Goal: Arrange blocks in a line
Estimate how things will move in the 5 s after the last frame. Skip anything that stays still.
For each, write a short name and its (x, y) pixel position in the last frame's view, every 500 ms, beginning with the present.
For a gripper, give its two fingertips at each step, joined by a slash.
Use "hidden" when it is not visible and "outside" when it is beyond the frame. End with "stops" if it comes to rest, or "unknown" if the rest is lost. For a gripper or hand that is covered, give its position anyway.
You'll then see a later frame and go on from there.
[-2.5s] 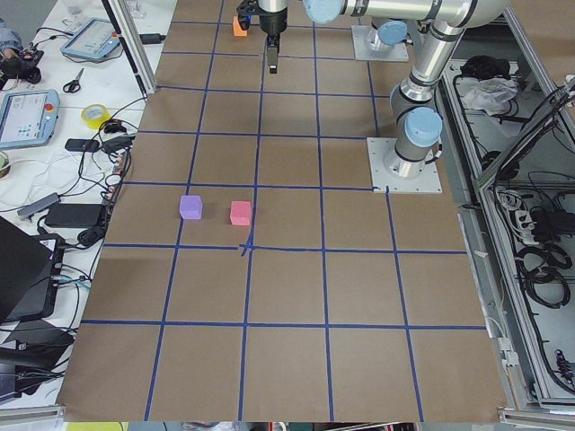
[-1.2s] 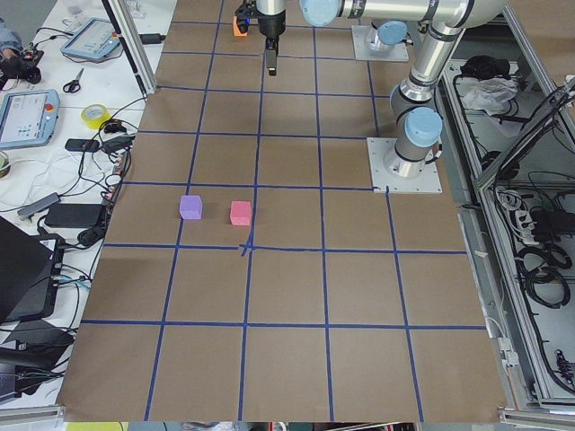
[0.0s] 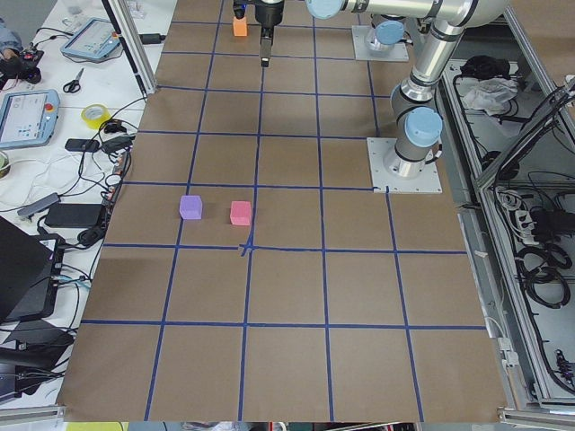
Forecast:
orange block: (240, 26) (240, 26) (240, 26) (240, 26) (240, 26) (240, 26) (240, 25) (239, 25) (238, 32) (235, 47) (233, 64)
robot's right gripper: outside outside outside (240, 16)/(238, 5) (239, 24)/(238, 14) (236, 28)/(236, 18) (238, 32)/(238, 22) (239, 33)/(239, 27) (235, 30)/(236, 23) (231, 45)/(234, 39) (230, 69)/(233, 62)

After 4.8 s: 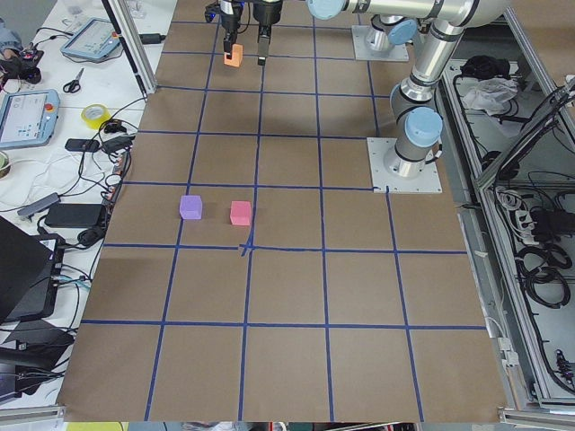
orange block: (234, 56) (233, 78) (234, 86) (235, 92) (236, 96) (236, 96) (236, 96) (236, 96) (236, 96) (235, 96) (227, 97)
robot's left gripper: (261, 66)/(262, 47) (261, 66)/(263, 47) (261, 66)/(263, 47) (262, 66)/(263, 47) (261, 65)/(263, 47) (261, 66)/(263, 48) (259, 71)/(258, 52) (243, 73)/(243, 55) (238, 89)/(240, 72) (236, 100)/(238, 84) (235, 100)/(236, 89)
robot's right gripper: (230, 59)/(233, 53) (229, 82)/(232, 74) (232, 97)/(234, 89) (233, 100)/(235, 88) (232, 87)/(235, 75) (234, 46)/(237, 34) (249, 10)/outside (269, 1)/outside outside stops

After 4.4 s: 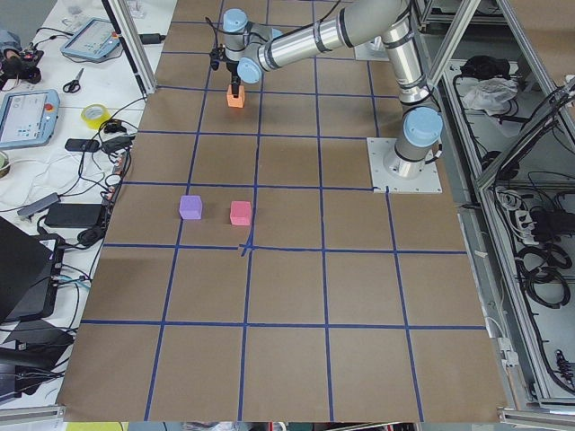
orange block: (236, 96) (228, 97) (220, 98) (216, 119) (216, 158) (215, 187) (212, 194) (209, 202) (211, 206) (213, 208) (215, 209)
robot's left gripper: (236, 98)/(238, 82) (235, 102)/(237, 88) (222, 98)/(223, 88) (219, 116)/(218, 104) (225, 161)/(224, 148) (213, 196)/(214, 183) (207, 204)/(208, 191) (207, 206)/(209, 193) (211, 213)/(212, 199) (213, 213)/(214, 200) (217, 214)/(218, 200)

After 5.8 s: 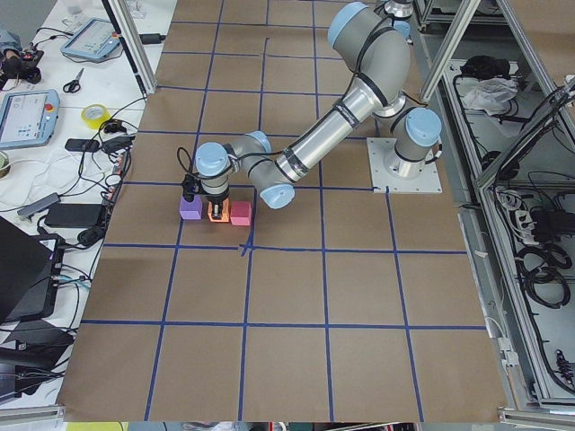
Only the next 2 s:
robot's left gripper: (220, 215)/(221, 202) (219, 218)/(220, 205) (220, 218)/(221, 205) (222, 219)/(222, 201) (221, 211)/(222, 188)

